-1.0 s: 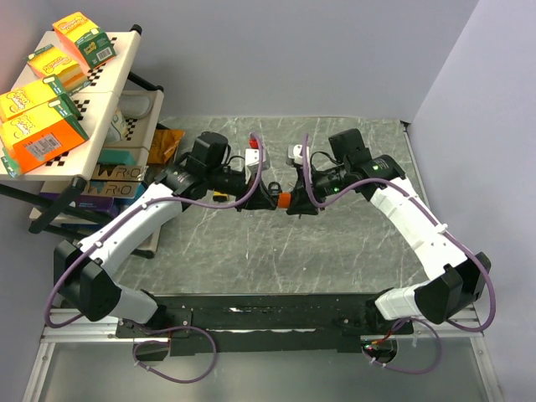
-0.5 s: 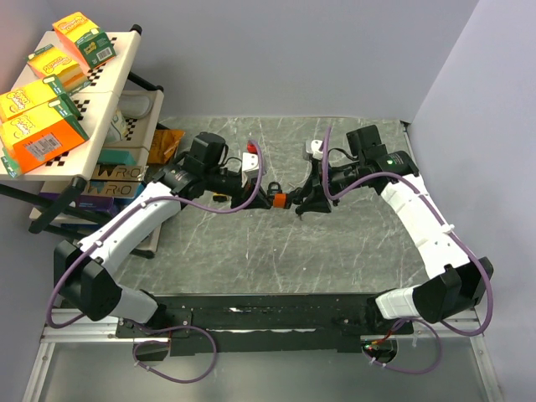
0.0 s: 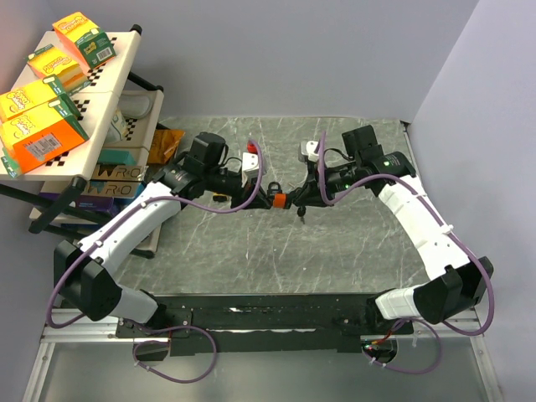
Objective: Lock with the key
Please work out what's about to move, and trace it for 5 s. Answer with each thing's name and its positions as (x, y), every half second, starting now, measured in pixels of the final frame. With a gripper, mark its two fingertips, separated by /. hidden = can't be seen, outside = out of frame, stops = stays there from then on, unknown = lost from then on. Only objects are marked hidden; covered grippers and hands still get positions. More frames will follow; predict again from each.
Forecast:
orange padlock: (279, 200) (268, 196) (264, 193) (265, 193) (266, 193) (272, 189) (277, 191) hidden hidden hidden (328, 195)
black-headed keys: (301, 209) (322, 196) (334, 195) (341, 196) (345, 197) (347, 198) (347, 198) hidden hidden hidden (347, 198)
robot's left gripper: (271, 205)/(271, 205) (259, 199)/(259, 199) (257, 197)/(257, 197) (257, 197)/(257, 198) (259, 198)/(259, 199) (264, 195)/(265, 195) (271, 197)/(271, 198) (274, 202)/(274, 202) (271, 204)/(273, 205) (245, 175)/(261, 188) (235, 164)/(255, 177)
robot's right gripper: (295, 203)/(295, 201) (315, 194)/(315, 194) (335, 190)/(335, 190) (340, 189)/(340, 189) (343, 193)/(349, 192) (334, 181)/(352, 169) (288, 202)/(295, 171) (277, 208)/(278, 183) (277, 204)/(277, 188) (302, 195)/(310, 183) (320, 194)/(332, 191)

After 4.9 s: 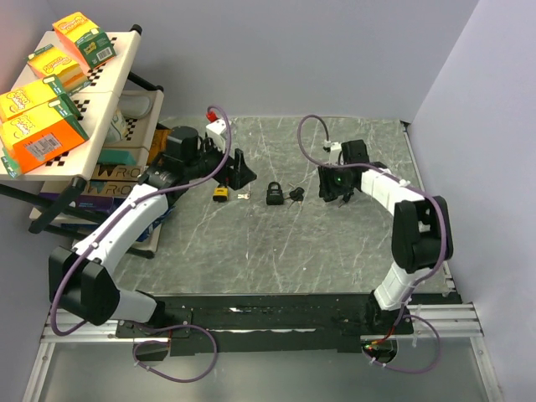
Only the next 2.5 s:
robot's left gripper: (236, 162)/(256, 175) (231, 163)/(252, 175) (229, 165)/(249, 175) (231, 169)/(250, 179) (230, 160)/(250, 168) (213, 175)/(234, 179)
robot's right gripper: (321, 195)/(332, 192) (320, 194)/(332, 194) (323, 196)/(335, 196) (318, 197)/(336, 198) (315, 177)/(339, 175) (317, 175)/(341, 168)

